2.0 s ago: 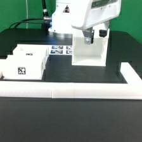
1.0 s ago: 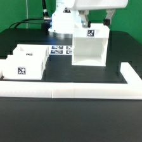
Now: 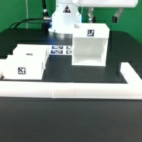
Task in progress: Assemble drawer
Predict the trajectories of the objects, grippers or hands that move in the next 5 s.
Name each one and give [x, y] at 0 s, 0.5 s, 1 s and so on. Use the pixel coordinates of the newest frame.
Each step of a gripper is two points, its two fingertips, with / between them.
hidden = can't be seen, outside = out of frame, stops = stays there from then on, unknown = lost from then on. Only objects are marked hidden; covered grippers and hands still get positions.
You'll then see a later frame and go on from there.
white drawer housing box: [90, 44] [90, 44] [90, 44] [90, 44] [91, 47] [91, 49] [93, 54] [98, 63] stops
gripper: [94, 22]/[113, 22] [95, 23]/[113, 23] [95, 30]/[115, 30] [101, 31]/[113, 31] [106, 31]/[108, 31] [106, 31]/[107, 31] [110, 39]/[111, 39] [118, 48]/[119, 48] [118, 48]/[120, 48] [118, 48]/[120, 48] [120, 48]/[121, 47]

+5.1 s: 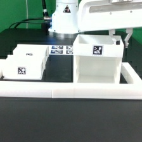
white drawer housing box: [98, 61] [101, 58] [101, 58] [104, 57] [109, 57] [113, 60] [116, 63] stops
gripper: [120, 47]/[122, 47] [122, 45]/[124, 45] [120, 46]/[122, 46] [117, 46]/[119, 46] [115, 46]/[116, 46] [120, 52]/[121, 52] [123, 54]/[124, 55] [121, 52]/[129, 54] [115, 46]/[129, 48] [107, 38]/[126, 38] [87, 35]/[114, 33]

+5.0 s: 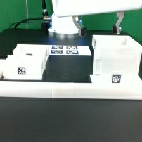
white drawer tray with knob: [24, 67] [24, 67] [24, 67] [24, 67] [24, 67] [24, 67] [24, 67] [24, 67] [24, 66] [25, 66] [32, 66]
gripper: [87, 35]/[114, 33] [66, 36]/[93, 34] [48, 38]/[74, 37] [35, 43]/[59, 42] [26, 57]/[48, 56] [26, 60]/[49, 59] [32, 68]/[53, 67] [34, 68]/[50, 68] [41, 68]/[43, 68] [42, 68]/[43, 68] [49, 61]/[50, 61]

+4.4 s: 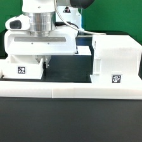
white drawer tray with knob: [24, 66] [31, 66] [38, 66] [46, 67] [56, 68] [58, 70] [67, 73] [69, 73] [69, 73] [69, 74] [72, 74]
gripper: [42, 68]/[43, 68] [48, 63]/[49, 63] [47, 63]/[49, 62] [52, 64]/[53, 64] [56, 64]/[56, 64] [56, 66]/[57, 65] [63, 69]/[63, 68] [63, 69]/[63, 68] [65, 70]/[66, 69] [65, 70]/[65, 69] [68, 71]/[68, 70]

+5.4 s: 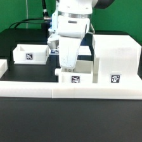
white drawer tray with knob: [76, 74] [77, 75] [78, 75] [79, 75] [81, 75] [81, 76] [84, 75] [86, 75] [85, 76] stops
gripper: [70, 71]/[70, 71] [70, 71]/[70, 70] [70, 71]/[70, 70] [71, 71]/[71, 70] [71, 71]/[71, 70] [72, 72]/[72, 71] [74, 72]/[74, 71] [75, 72]/[75, 72] [76, 70]/[75, 64] [66, 59]/[64, 50] [56, 62]/[52, 52]

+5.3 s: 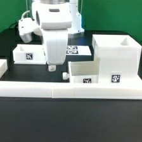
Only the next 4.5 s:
white drawer tray with knob: [85, 76] [87, 76] [91, 76] [92, 75] stops
gripper: [51, 67]/[47, 55] [66, 72]/[62, 59] [69, 73]/[66, 60] [72, 74]/[69, 60] [71, 73]/[69, 59] [64, 72]/[62, 58] [67, 72]/[65, 59] [67, 72]/[69, 58] [67, 72]/[68, 57] [70, 73]/[70, 58]

